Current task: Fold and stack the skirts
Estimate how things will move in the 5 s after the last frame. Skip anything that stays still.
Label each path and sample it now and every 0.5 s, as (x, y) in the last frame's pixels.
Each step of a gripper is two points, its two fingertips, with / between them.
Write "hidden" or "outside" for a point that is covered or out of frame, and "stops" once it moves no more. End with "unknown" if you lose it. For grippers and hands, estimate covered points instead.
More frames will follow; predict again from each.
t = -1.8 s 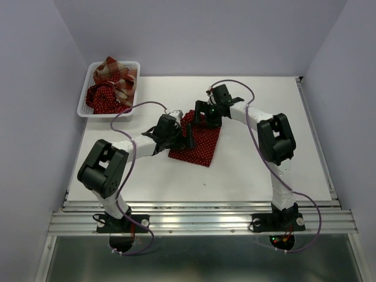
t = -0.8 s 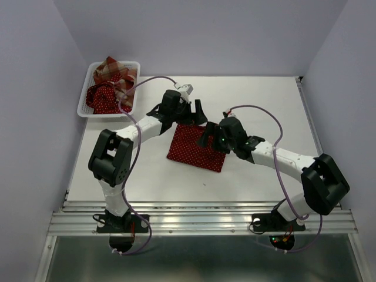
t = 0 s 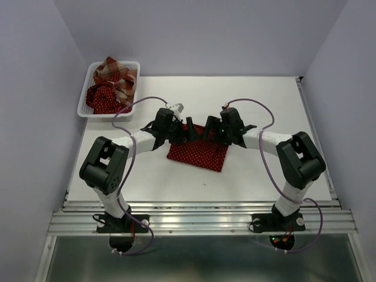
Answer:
red polka-dot skirt: (199, 147) (199, 146) (200, 146) (200, 145) (202, 143) (207, 138) (249, 114) (266, 102) (271, 96) (273, 94) (275, 94)
robot's left gripper: (185, 139)/(199, 137) (184, 140)/(199, 139) (169, 125)/(186, 123) (160, 136)/(177, 133) (158, 136)/(176, 132) (152, 136)/(170, 131) (146, 126)/(164, 120) (144, 113)/(161, 107) (140, 112)/(158, 105) (140, 112)/(157, 105) (139, 104)/(156, 98)
robot's right gripper: (201, 136)/(217, 140) (204, 135)/(219, 137) (216, 136)/(232, 139) (214, 148)/(231, 151) (216, 148)/(219, 149) (228, 134)/(228, 134) (268, 108)/(268, 108) (284, 98)/(285, 98) (291, 96)/(292, 96) stops

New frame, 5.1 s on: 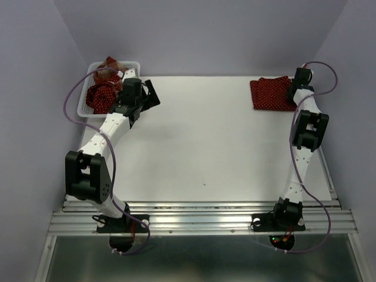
red polka-dot skirt: (107, 96) (107, 96) (107, 96) (107, 96) (107, 96) (107, 94) (95, 72) (115, 74) (161, 100) (207, 126) (213, 129)
robot's left gripper: (138, 105)/(156, 98) (137, 102)/(155, 96) (120, 95)/(138, 86) (96, 91)/(111, 79) (104, 94)/(110, 89) (102, 89)/(102, 89) (64, 22)/(64, 22) (108, 26)/(108, 26) (199, 74)/(199, 74) (169, 122)/(186, 120) (179, 161)/(195, 159)
robot's right gripper: (293, 98)/(294, 98) (289, 91)/(306, 96) (287, 68)/(307, 73) (253, 108)/(270, 113) (257, 106)/(274, 111) (257, 108)/(274, 113) (262, 106)/(280, 113) (268, 105)/(285, 112) (269, 106)/(286, 114) (257, 117)/(274, 125) (248, 134)/(264, 142)

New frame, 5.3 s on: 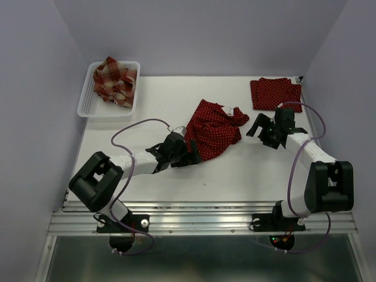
red polka-dot skirt: (213, 129) (214, 130) (214, 129) (217, 115) (212, 113) (205, 85) (205, 91) (209, 125) (211, 132) stops
robot's left gripper: (186, 162)/(202, 160) (198, 158)/(198, 158) (198, 153)/(198, 153) (193, 127)/(193, 127) (159, 71)/(159, 71) (165, 54)/(165, 54) (166, 92)/(166, 92) (159, 140)/(174, 136) (164, 125)/(179, 120) (151, 110)/(167, 104) (151, 115)/(166, 109)
robot's right gripper: (246, 134)/(262, 143) (239, 139)/(253, 148) (234, 136)/(243, 142) (247, 121)/(247, 121) (289, 64)/(289, 64) (260, 54)/(260, 54) (255, 94)/(255, 94) (252, 135)/(270, 140) (239, 134)/(255, 140) (196, 153)/(213, 148) (165, 173)/(180, 159)

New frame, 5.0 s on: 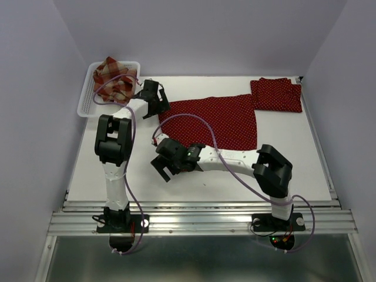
red polka-dot skirt: (211, 132) (211, 132) (210, 132) (205, 134) (202, 136) (206, 131) (210, 130) (212, 132) stops
robot's left gripper: (151, 115)/(166, 109) (154, 112)/(164, 108) (156, 111)/(160, 109) (152, 113)/(152, 113) (149, 102)/(149, 102) (168, 76)/(168, 76) (198, 80)/(198, 80) (215, 86)/(215, 86) (220, 90)/(220, 90) (224, 95)/(224, 95) (219, 97)/(234, 93)
robot's right gripper: (165, 173)/(180, 159) (170, 177)/(182, 166) (176, 171)/(179, 168) (178, 174)/(178, 174) (174, 171)/(174, 171) (193, 151)/(193, 151) (210, 152)/(210, 152) (219, 154)/(219, 154) (226, 157)/(226, 157) (227, 160)/(227, 160) (224, 155)/(240, 157)

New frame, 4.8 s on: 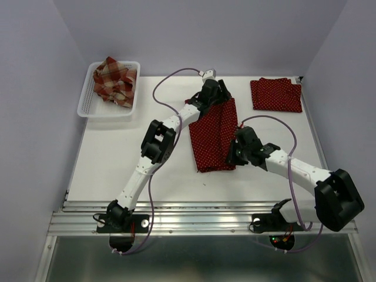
robot's left gripper: (220, 97)/(230, 94) (214, 89)/(231, 86) (161, 114)/(177, 107) (153, 117)/(169, 109) (160, 116)/(176, 108) (181, 98)/(197, 94) (190, 100)/(206, 99) (192, 97)/(208, 98) (191, 102)/(206, 102) (184, 104)/(198, 104) (186, 108)/(186, 108)
robot's right gripper: (225, 160)/(230, 161) (222, 150)/(241, 152) (200, 137)/(217, 137) (207, 137)/(225, 137) (219, 140)/(236, 142) (216, 135)/(234, 135) (213, 162)/(230, 164) (213, 153)/(229, 154) (217, 151)/(233, 153) (219, 151)/(235, 153) (221, 154)/(237, 155)

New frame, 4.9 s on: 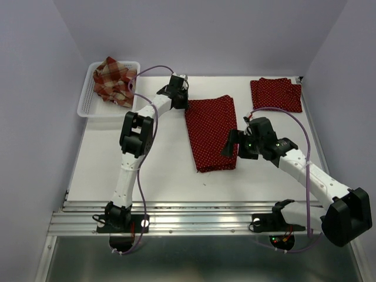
red polka-dot skirt: (211, 133) (200, 140) (203, 145) (207, 150) (207, 150) (207, 150) (209, 150) (216, 146) (214, 146) (207, 147) (203, 147)
robot's left gripper: (187, 107)/(187, 107) (160, 133)/(160, 133) (169, 166)/(176, 159) (161, 157)/(176, 144) (159, 135)/(176, 129) (165, 144)/(180, 141) (171, 145)/(177, 144) (184, 148)/(185, 148) stops
robot's right gripper: (221, 154)/(237, 155) (221, 155)/(238, 156) (225, 152)/(243, 155) (237, 148)/(256, 154) (242, 158)/(260, 167) (243, 162)/(257, 169) (247, 164)/(249, 165) (253, 147)/(255, 148) (241, 136)/(243, 136) (216, 138)/(217, 137) (201, 140)/(203, 140)

